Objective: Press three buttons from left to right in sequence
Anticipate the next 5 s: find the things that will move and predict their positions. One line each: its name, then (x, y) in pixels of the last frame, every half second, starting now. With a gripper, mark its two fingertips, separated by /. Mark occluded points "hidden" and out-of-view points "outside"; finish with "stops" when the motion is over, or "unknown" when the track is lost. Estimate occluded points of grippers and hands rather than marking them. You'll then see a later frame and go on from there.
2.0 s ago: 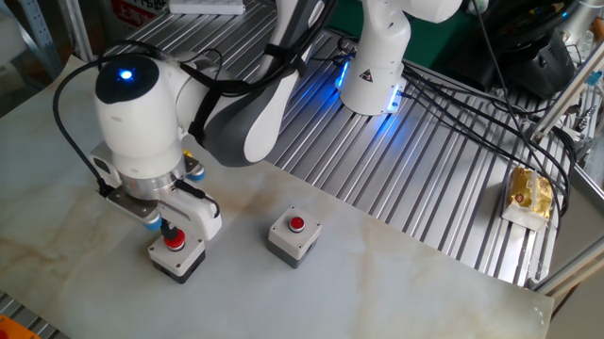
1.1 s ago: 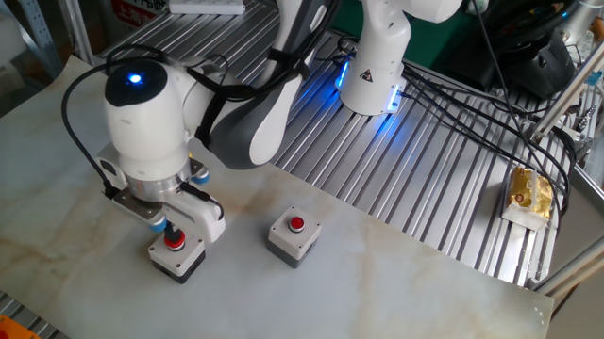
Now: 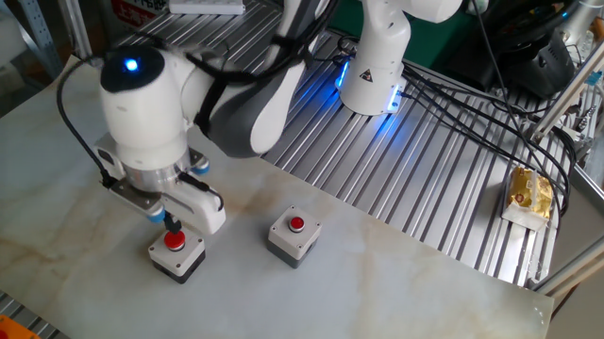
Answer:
gripper: (175, 232)/(175, 232) (175, 223)/(175, 223) (186, 221)/(186, 221) (202, 221)/(202, 221) (214, 221)/(214, 221) (221, 219)/(221, 219) (225, 217)/(225, 217) (226, 216)/(226, 216) (226, 216)/(226, 216) (226, 216)/(226, 216) (207, 206)/(246, 227)

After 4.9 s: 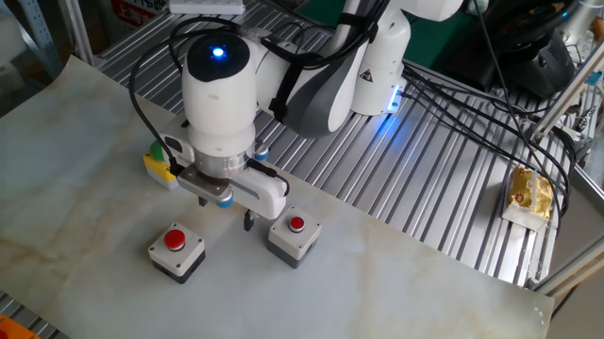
gripper: (225, 216)/(226, 216) (213, 206)/(253, 226) (222, 204)/(262, 224) (225, 203)/(265, 222) (231, 201)/(271, 220) (241, 198)/(280, 218) (245, 197)/(285, 217) (248, 196)/(287, 216) (255, 196)/(294, 217) stops

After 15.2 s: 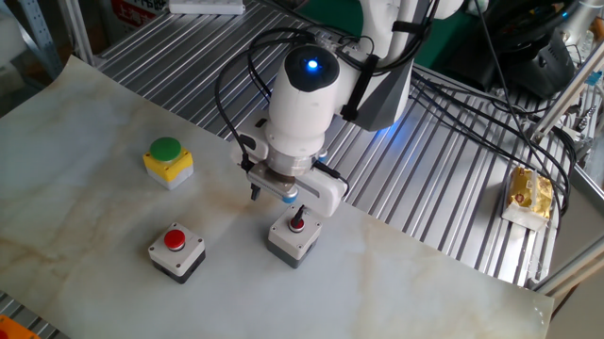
gripper: (257, 200)/(294, 223) (258, 200)/(295, 222) (258, 200)/(295, 222) (258, 201)/(295, 224) (258, 203)/(294, 226) (258, 203)/(294, 226) (258, 192)/(295, 215) (254, 181)/(292, 205) (239, 175)/(280, 200) (230, 174)/(272, 198) (221, 175)/(264, 197)

